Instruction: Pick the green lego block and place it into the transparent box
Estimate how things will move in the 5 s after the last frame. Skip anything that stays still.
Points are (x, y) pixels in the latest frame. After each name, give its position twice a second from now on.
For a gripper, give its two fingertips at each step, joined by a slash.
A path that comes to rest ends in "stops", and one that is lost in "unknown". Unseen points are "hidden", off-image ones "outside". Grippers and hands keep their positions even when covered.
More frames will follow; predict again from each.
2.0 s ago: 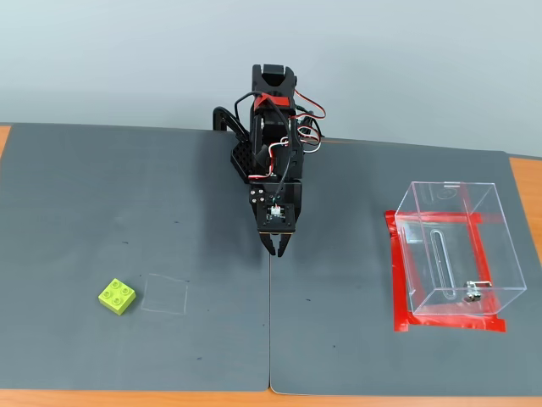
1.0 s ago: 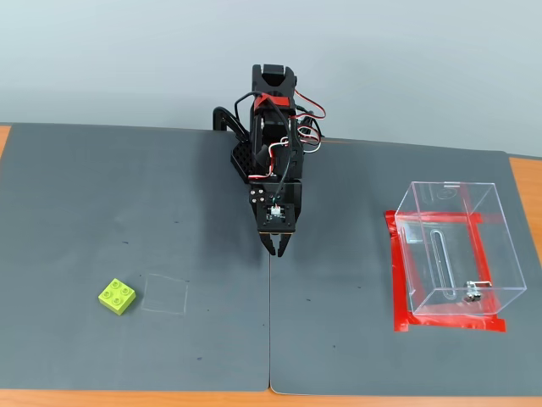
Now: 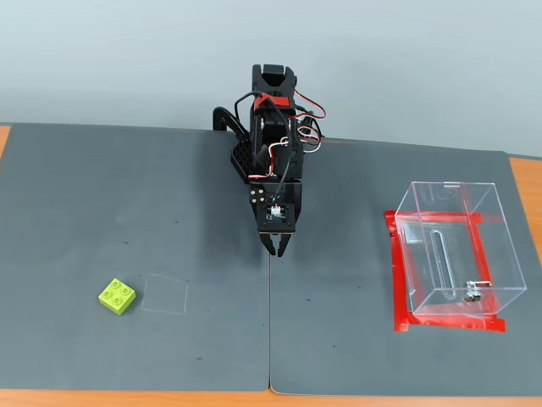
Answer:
gripper: (273, 255)/(272, 255) (273, 255)/(272, 255) (258, 254)/(258, 254) (243, 252)/(243, 252) (224, 244)/(213, 240) (209, 232)/(198, 226) (183, 220)/(174, 213) (149, 228)/(140, 220) (124, 249)/(83, 227) (118, 280)/(76, 258) (111, 295)/(69, 274)

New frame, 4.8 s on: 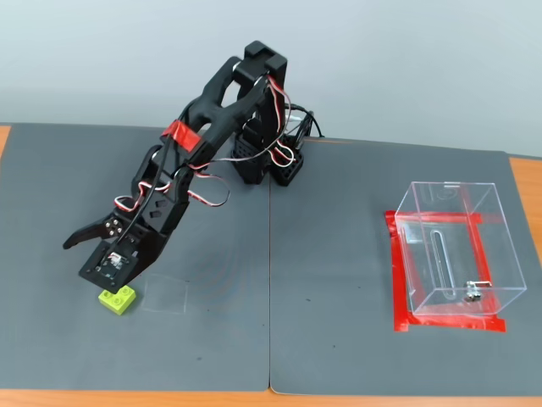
green lego block: (117, 297) (117, 297) (117, 297) (117, 297) (117, 297) (117, 297) (114, 294) (114, 295) (115, 296) (119, 301) (126, 306)
gripper: (115, 288)/(73, 267) (111, 302)/(70, 283) (121, 314)/(79, 296) (130, 310)/(89, 294) (130, 300)/(91, 284) (130, 301)/(91, 286) (131, 301)/(90, 289) (132, 302)/(90, 292) (132, 303)/(110, 298) (132, 303)/(115, 299) (136, 312)/(118, 308)

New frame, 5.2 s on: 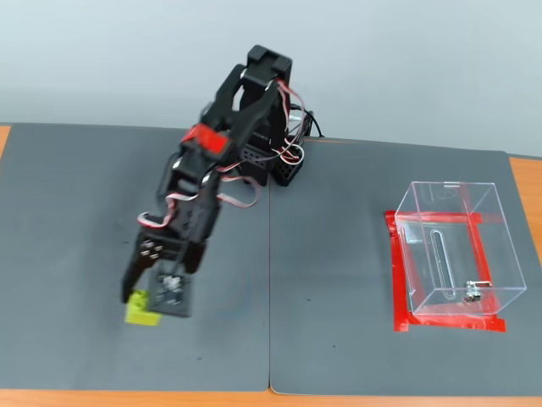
green lego block: (143, 308) (302, 296) (446, 221) (478, 198) (465, 223) (450, 252) (440, 270) stops
gripper: (154, 312)/(134, 309) (297, 302)/(281, 305) (440, 229)/(437, 237) (469, 200)/(472, 210) (472, 205)/(475, 215) (472, 206)/(476, 223) (472, 207)/(476, 226) (445, 229)/(444, 233) (339, 247)/(334, 248) (279, 246)/(273, 246) (272, 259)/(266, 259)

